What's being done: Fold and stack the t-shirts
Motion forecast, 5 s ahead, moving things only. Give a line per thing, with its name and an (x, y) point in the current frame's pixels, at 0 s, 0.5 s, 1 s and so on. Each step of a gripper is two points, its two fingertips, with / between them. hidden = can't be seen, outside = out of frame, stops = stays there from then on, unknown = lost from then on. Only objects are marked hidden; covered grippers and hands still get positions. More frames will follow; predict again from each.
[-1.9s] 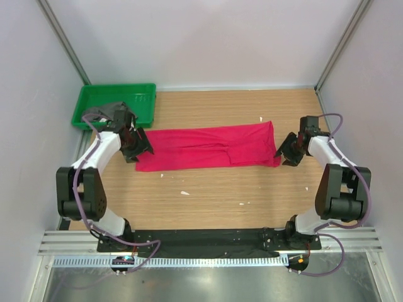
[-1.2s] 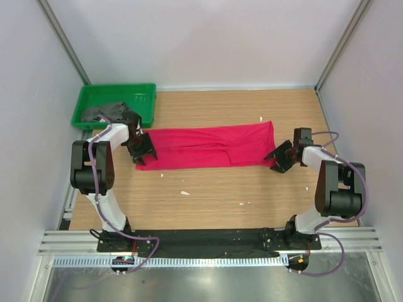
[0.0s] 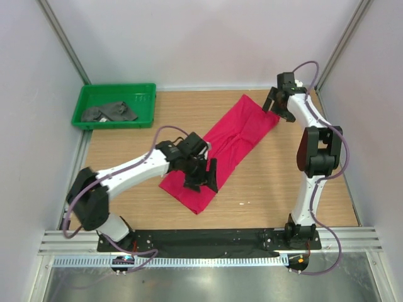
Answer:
red t-shirt: (220, 153) (220, 153) (222, 155) (224, 157) (225, 157) (225, 157) (225, 157) (225, 157) (225, 157) (225, 157) (227, 146)
robot's left gripper: (201, 191)/(217, 190) (188, 174)/(206, 178) (184, 189)/(201, 195) (208, 204)/(224, 209) (195, 176)/(213, 178) (179, 197)/(190, 194) (180, 206)/(192, 201) (185, 210)/(195, 205) (187, 213)/(195, 208) (191, 214)/(191, 214) (200, 169)/(200, 169)
robot's right gripper: (267, 113)/(285, 120) (235, 118)/(254, 123) (230, 121)/(249, 124) (221, 121)/(239, 120) (233, 110)/(252, 114) (242, 191)/(253, 196) (239, 215)/(246, 220) (235, 215)/(241, 221) (235, 216)/(239, 221) (239, 221)/(239, 221) (243, 182)/(244, 182)

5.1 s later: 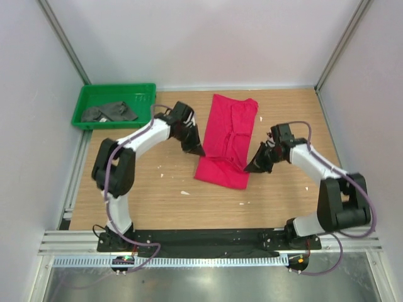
red t-shirt: (227, 141) (228, 136) stops
robot's left gripper: (205, 155)/(205, 155) (205, 137)/(205, 137) (207, 136)/(207, 136) (195, 128)/(205, 123) (212, 144)/(216, 143) (215, 155)/(218, 154) (216, 141)/(223, 139) (211, 154)/(215, 153) (203, 163)/(207, 162) (193, 167)/(202, 162) (196, 166)/(201, 157)
robot's right gripper: (245, 171)/(246, 171) (248, 148)/(249, 149) (249, 144)/(249, 144) (253, 131)/(260, 136) (233, 149)/(242, 152) (234, 143)/(244, 145) (235, 116)/(246, 118) (235, 154)/(236, 155) (244, 171)/(246, 172) (247, 166)/(257, 175) (248, 168)/(254, 177)

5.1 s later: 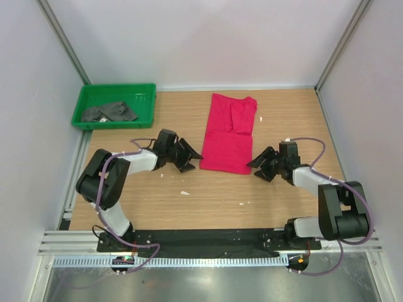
red t-shirt: (229, 134) (229, 134) (229, 134) (229, 134) (229, 134) (229, 134) (226, 145) (222, 160) (219, 174) (219, 170) (219, 153)
robot's left gripper: (195, 166)/(202, 157) (198, 163)/(207, 158) (201, 163)/(209, 159) (200, 163)/(209, 159) (200, 162)/(209, 159) (202, 162)/(209, 158) (206, 161)/(206, 161) (199, 179)/(199, 179) (194, 204)/(194, 204) (197, 186)/(197, 186) (202, 145)/(202, 145)
robot's right gripper: (248, 165)/(255, 173) (240, 165)/(248, 170) (239, 165)/(248, 169) (240, 165)/(249, 169) (242, 163)/(251, 167) (241, 162)/(249, 166) (242, 166)/(242, 166) (243, 185)/(243, 185) (241, 206)/(241, 206) (239, 194)/(239, 194) (241, 152)/(241, 152)

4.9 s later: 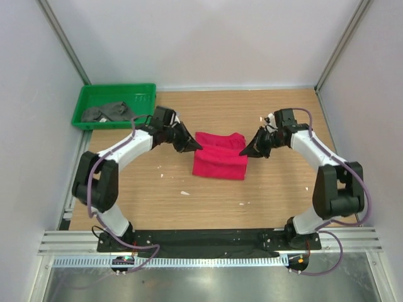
red t-shirt: (220, 155) (217, 145) (217, 145) (217, 145) (217, 145) (217, 144) (217, 143) (216, 143) (216, 140) stops
robot's left gripper: (201, 148)/(201, 148) (195, 130)/(197, 127) (186, 131)/(191, 127) (208, 153)/(211, 151) (206, 149)/(209, 148) (197, 129)/(206, 125) (193, 131)/(205, 126) (195, 128)/(200, 126) (194, 122)/(194, 122) (184, 125)/(194, 120) (188, 126)/(195, 123)
robot's right gripper: (241, 155)/(241, 155) (240, 126)/(244, 132) (240, 126)/(245, 129) (229, 150)/(233, 152) (227, 136)/(231, 137) (226, 109)/(236, 111) (227, 123)/(236, 124) (230, 123)/(237, 124) (237, 121)/(237, 121) (235, 117)/(245, 119) (231, 120)/(241, 123)

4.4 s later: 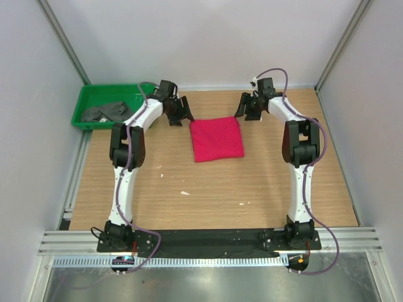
red t-shirt: (217, 139) (217, 139) (217, 139) (217, 139) (251, 154) (287, 170) (304, 187) (312, 194) (317, 198) stops
robot's left gripper: (183, 125)/(194, 120) (188, 126)/(195, 123) (186, 123)/(195, 118) (178, 117)/(188, 112) (180, 153)/(190, 150) (177, 158)/(185, 155) (179, 162)/(186, 160) (180, 163)/(186, 162) stops
robot's right gripper: (235, 117)/(245, 119) (231, 120)/(241, 123) (229, 122)/(239, 126) (231, 127)/(231, 128) (257, 140)/(258, 140) (308, 182)/(308, 183) (328, 202)/(329, 203) (335, 212)/(335, 213) (339, 216)/(340, 217) (347, 210)/(349, 219) (349, 201)/(349, 202)

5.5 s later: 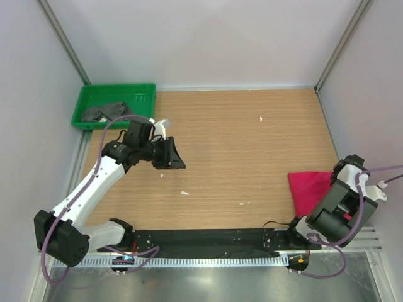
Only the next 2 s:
robot's left gripper: (180, 167)/(185, 166) (177, 169)/(182, 168) (176, 176)/(182, 174) (179, 198)/(183, 193) (180, 195)/(176, 189)
robot's right gripper: (341, 216)/(341, 216) (341, 223)/(341, 223) (314, 145)/(315, 146) (241, 179)/(247, 185) (237, 186)/(242, 195)

